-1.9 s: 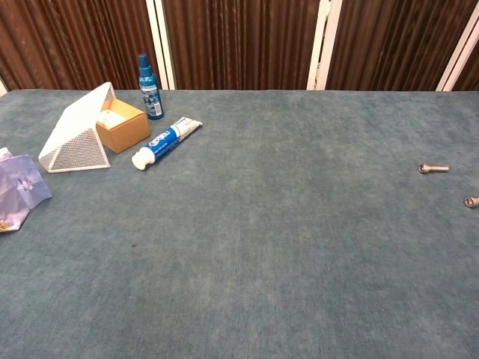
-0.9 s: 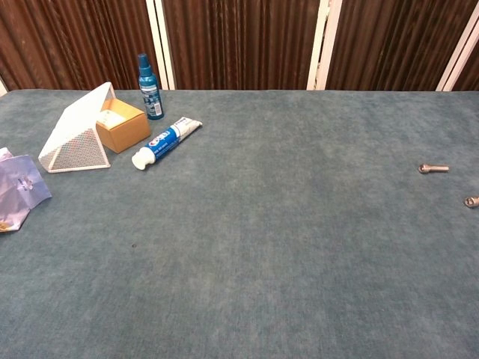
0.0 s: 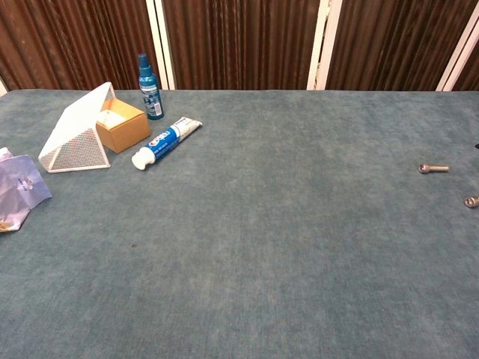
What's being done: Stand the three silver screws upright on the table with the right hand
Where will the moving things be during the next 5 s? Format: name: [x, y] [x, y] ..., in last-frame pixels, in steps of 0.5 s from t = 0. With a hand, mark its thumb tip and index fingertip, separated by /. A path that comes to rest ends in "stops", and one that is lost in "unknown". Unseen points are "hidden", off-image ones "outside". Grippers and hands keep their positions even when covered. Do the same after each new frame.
right robot hand: outside outside outside outside [478, 191]/[478, 183] [478, 192]/[478, 184] [478, 196]/[478, 186] [478, 184]/[476, 170] [475, 158]/[470, 143] [454, 165]/[445, 156] [452, 169]/[445, 162]

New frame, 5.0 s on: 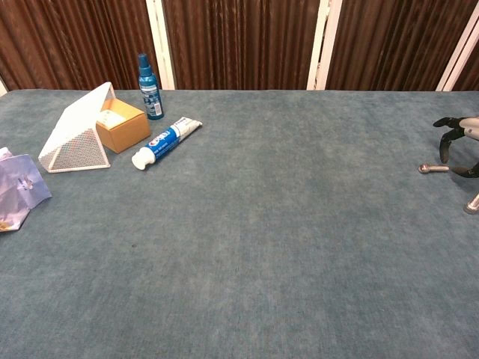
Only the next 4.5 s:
silver screw: [433, 169] [433, 169] [434, 170] [436, 171] [443, 165] [451, 167] stops
right robot hand: [452, 169]/[445, 162] [448, 172]/[442, 166] [446, 175]/[441, 167] [445, 173]/[443, 167] [454, 161]/[451, 156] [459, 162]/[456, 157] [461, 160]/[445, 148] [462, 156]/[437, 137] outside outside

